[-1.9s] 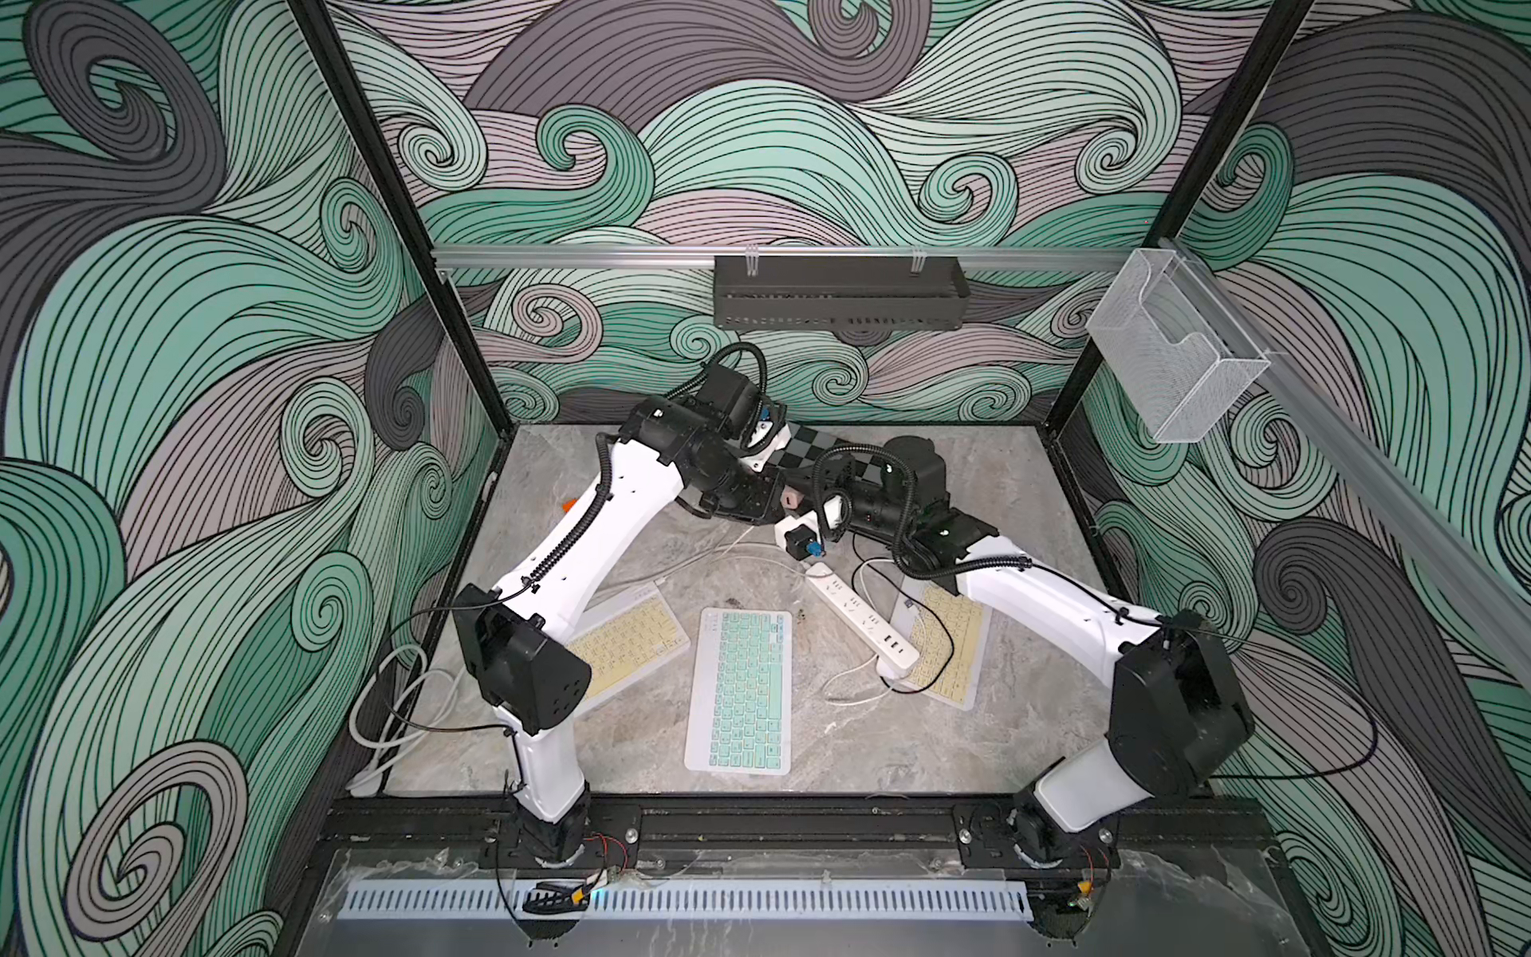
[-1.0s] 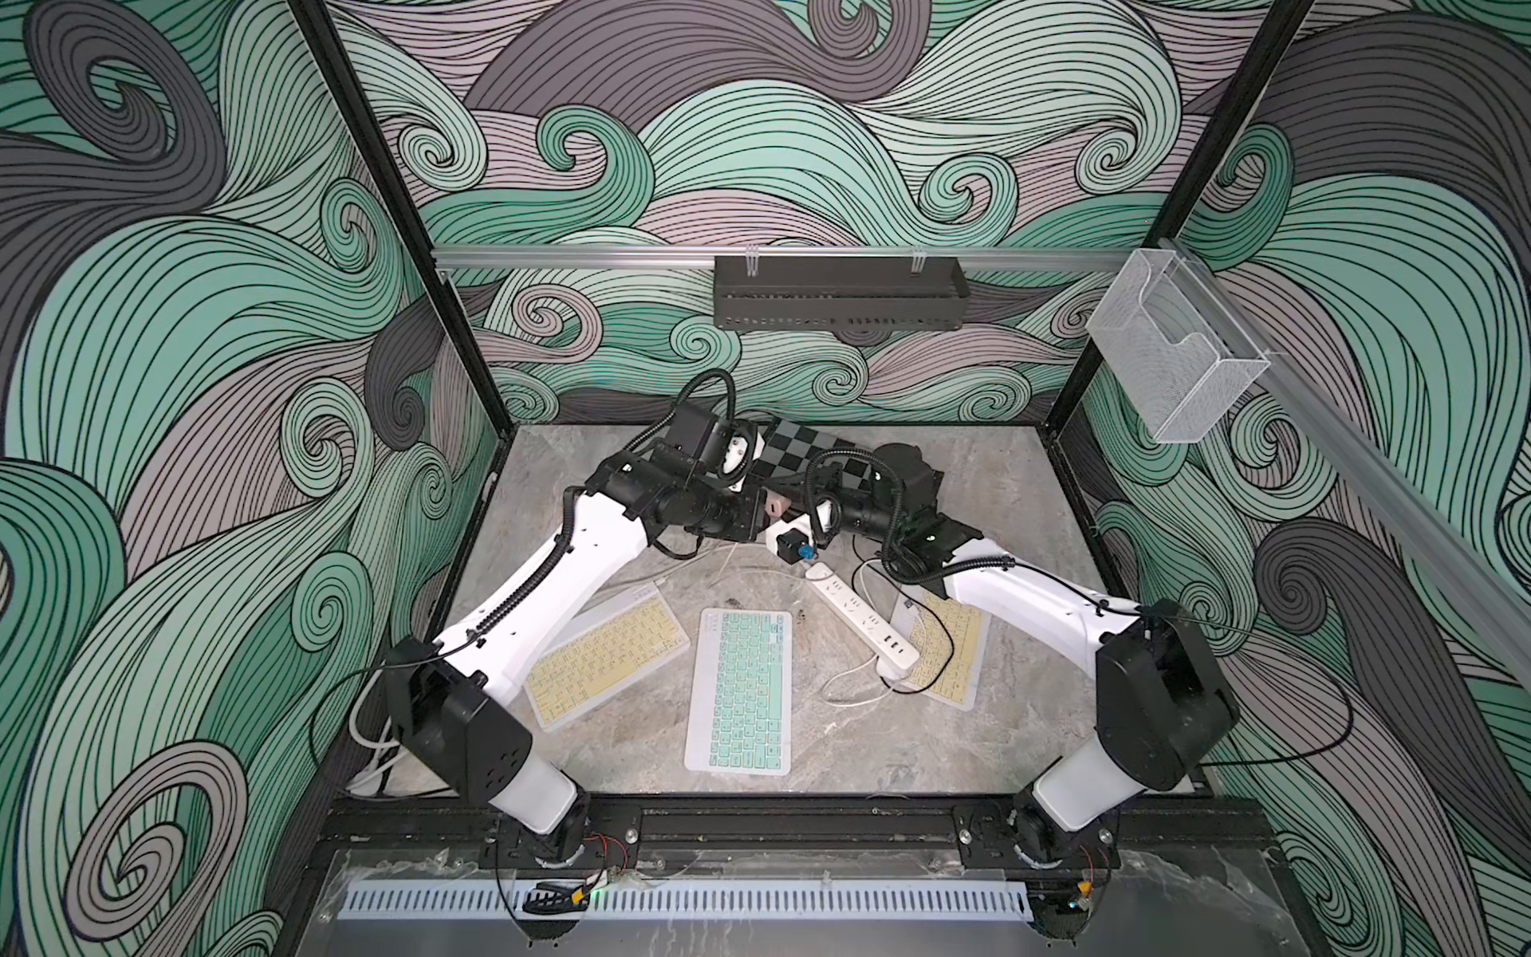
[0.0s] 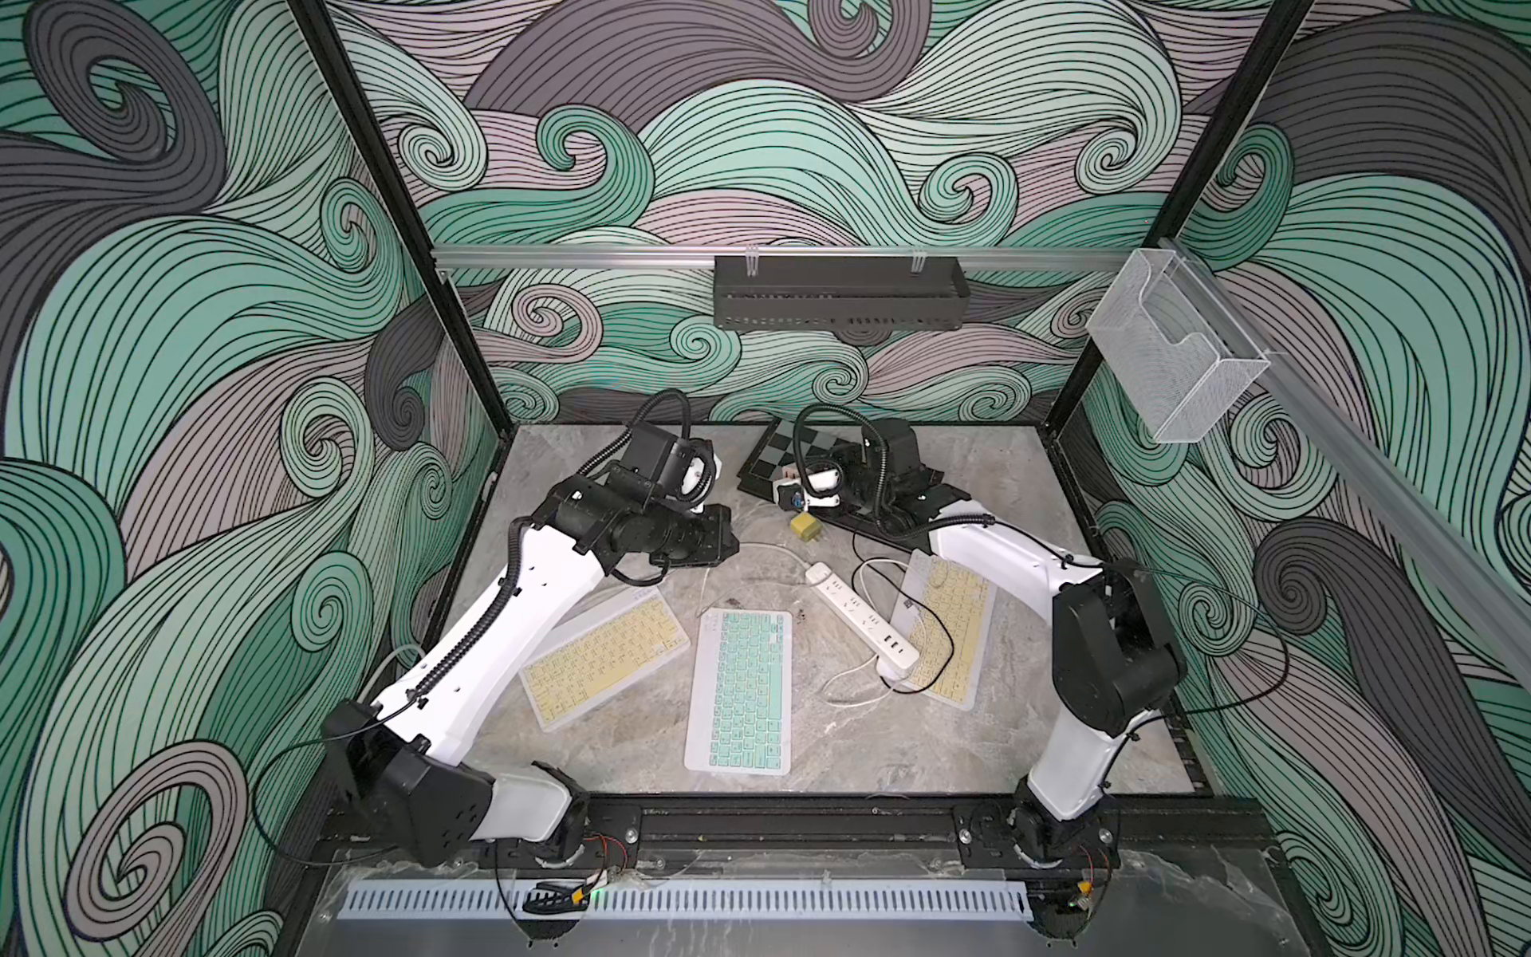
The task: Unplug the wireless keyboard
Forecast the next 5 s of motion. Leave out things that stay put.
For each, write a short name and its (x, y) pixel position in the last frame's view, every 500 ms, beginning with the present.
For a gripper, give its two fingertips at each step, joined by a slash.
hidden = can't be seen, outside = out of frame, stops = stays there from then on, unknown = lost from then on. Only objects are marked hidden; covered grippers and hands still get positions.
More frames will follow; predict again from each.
white keyboard with yellow keys: (603, 653) (603, 653) (603, 653) (603, 653) (603, 653) (603, 653) (603, 653) (603, 653) (605, 651) (610, 646) (637, 624)
small pink charger: (787, 495) (811, 495) hidden hidden hidden hidden hidden hidden hidden hidden (825, 553)
robot's left gripper: (731, 547)/(735, 546) (691, 429)/(695, 428) (642, 389)/(645, 387) (671, 458)/(673, 457) (667, 495)/(682, 484) (612, 512)/(654, 492) (595, 577)/(633, 553) (604, 576)/(639, 552) (605, 574)/(640, 551) (615, 580)/(649, 560) (665, 559)/(693, 548)
robot's right gripper: (800, 477)/(799, 461) (806, 478)/(818, 467) (825, 544)/(838, 541) (825, 558)/(839, 556) (820, 548)/(842, 544) (734, 557)/(751, 556) (698, 571)/(712, 578) (691, 551)/(701, 560) (695, 557)/(697, 558) (700, 550)/(701, 550) (721, 514)/(722, 515)

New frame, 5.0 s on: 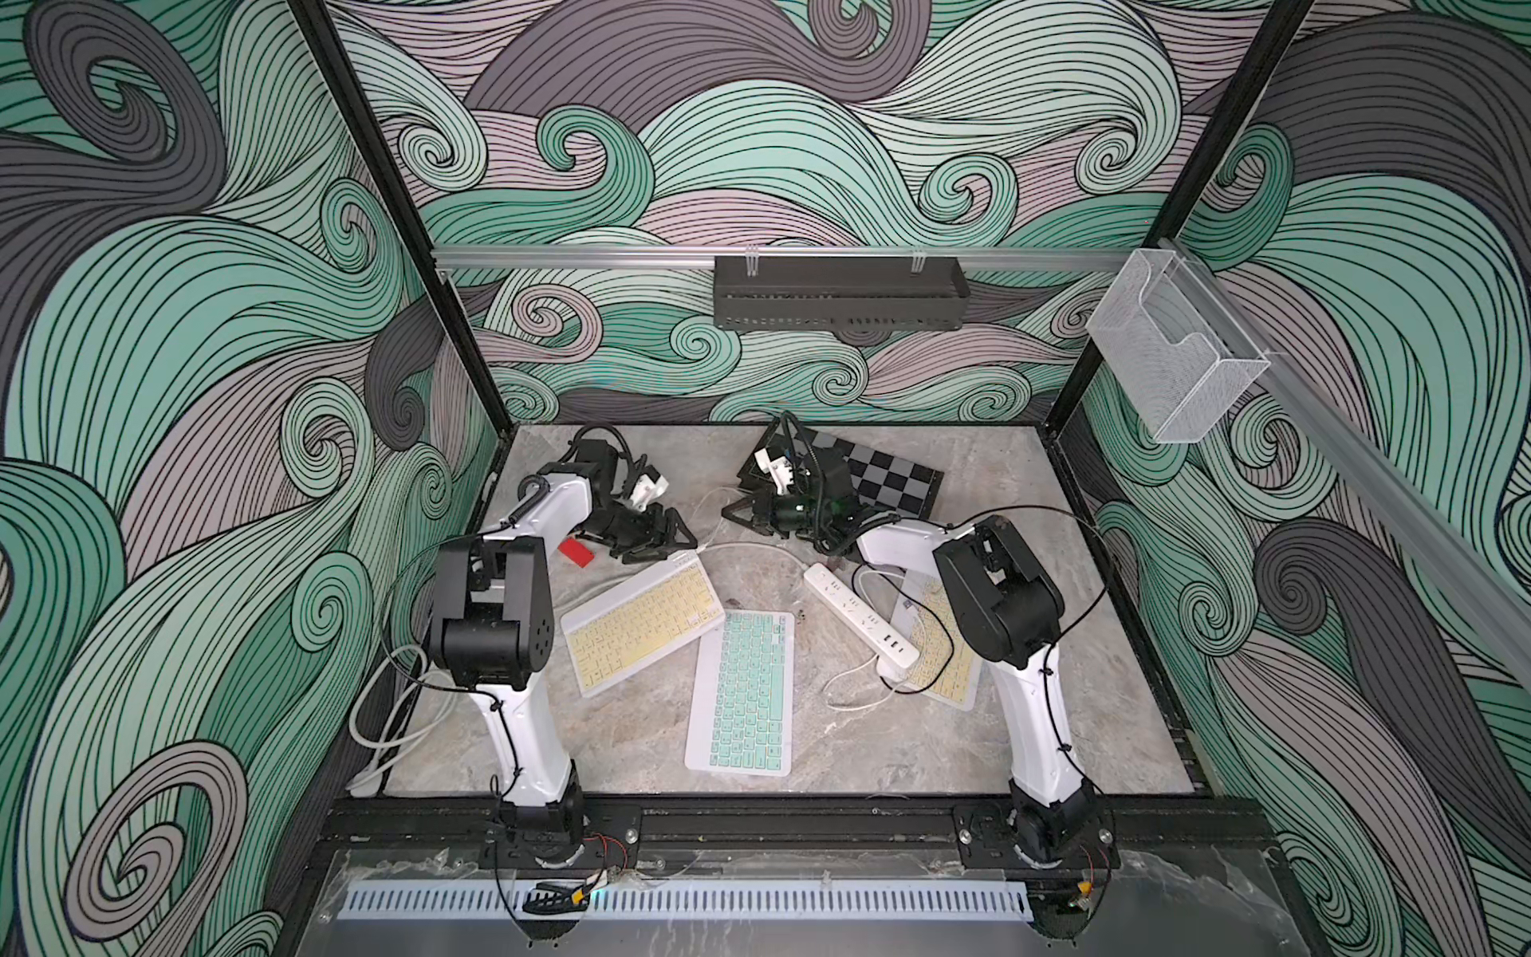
white keyboard with yellow keys: (639, 622) (651, 624) (682, 637) (687, 639) (687, 634) (687, 634) (699, 605) (701, 605) (705, 606) (710, 608) (717, 611)
robot's left gripper: (668, 554)/(695, 545) (681, 552)/(703, 550) (684, 554)/(688, 553) (682, 560)/(695, 554) (691, 562)/(695, 560) (695, 559)/(696, 558) (700, 532)/(701, 532) stops

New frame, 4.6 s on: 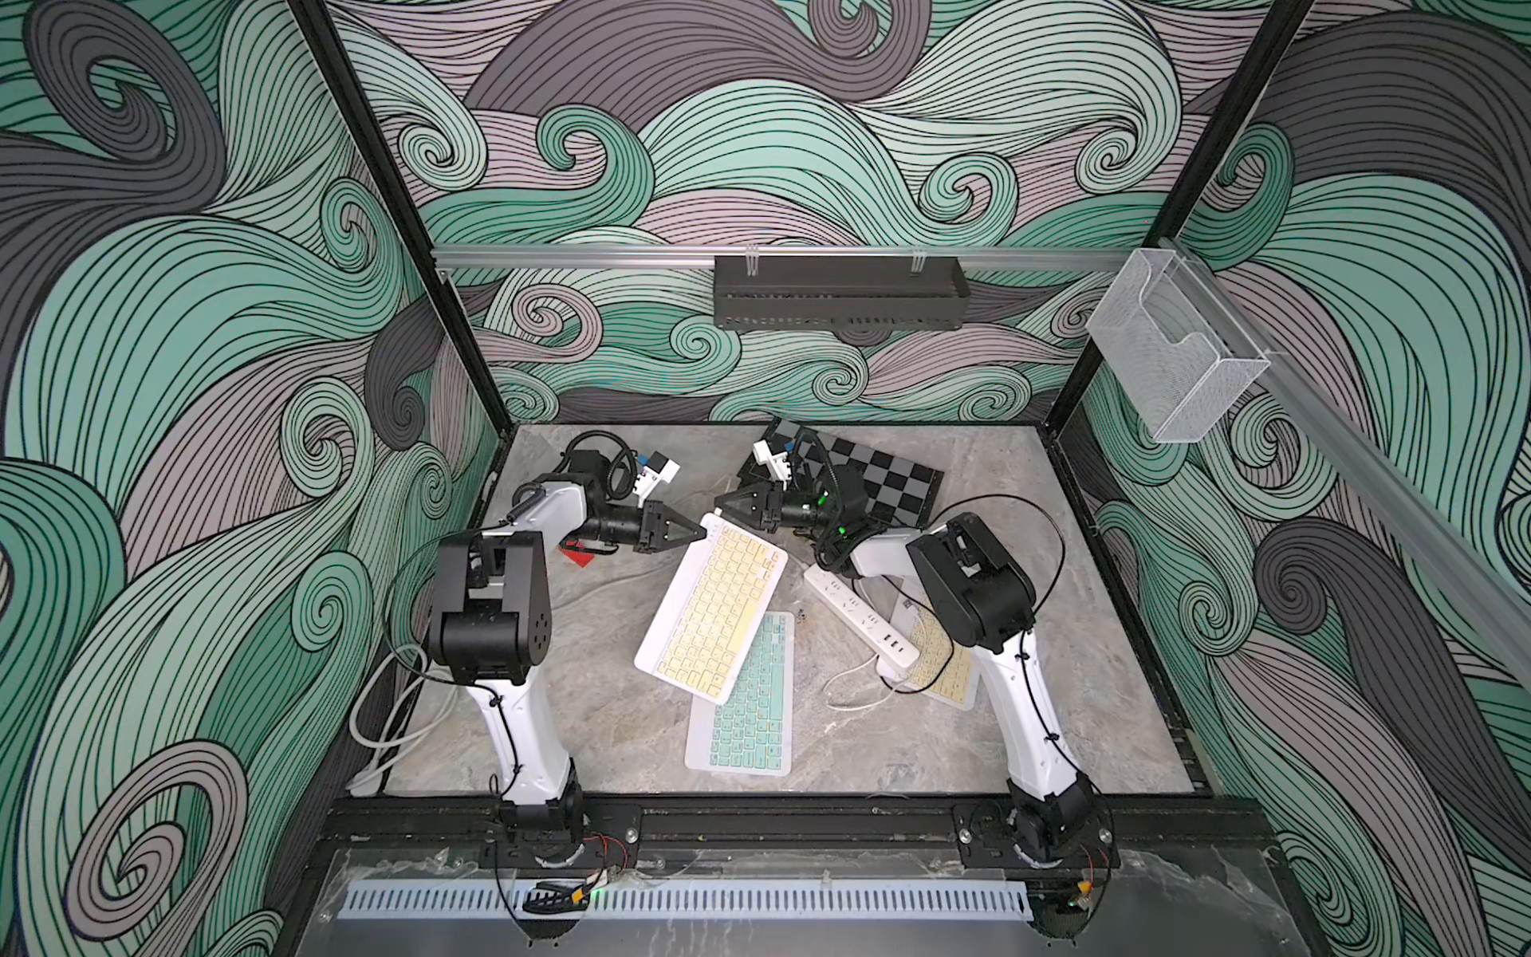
white keyboard with yellow keys: (713, 608) (718, 612) (722, 616) (727, 620) (693, 612) (650, 628) (662, 633) stops
thin white charging cable: (761, 529) (764, 528) (767, 527) (770, 526) (764, 530) (753, 543) (745, 543) (737, 543) stops
robot's left gripper: (705, 535)/(706, 534) (708, 528)/(709, 528) (713, 519)/(714, 519) (720, 545)/(721, 545) (698, 517)/(700, 517) (652, 553)/(655, 553) (650, 557)/(652, 556) (623, 579)/(638, 575) (610, 538)/(627, 534) (604, 542)/(623, 536) (546, 563)/(603, 546)
robot's right gripper: (715, 501)/(715, 502) (721, 487)/(721, 488) (728, 476)/(728, 476) (778, 403)/(778, 404) (748, 456)/(749, 457) (745, 526)/(757, 526) (771, 517)/(791, 513) (871, 512)/(898, 504) (977, 553)/(1018, 555) (936, 565)/(990, 561) (932, 544)/(986, 538)

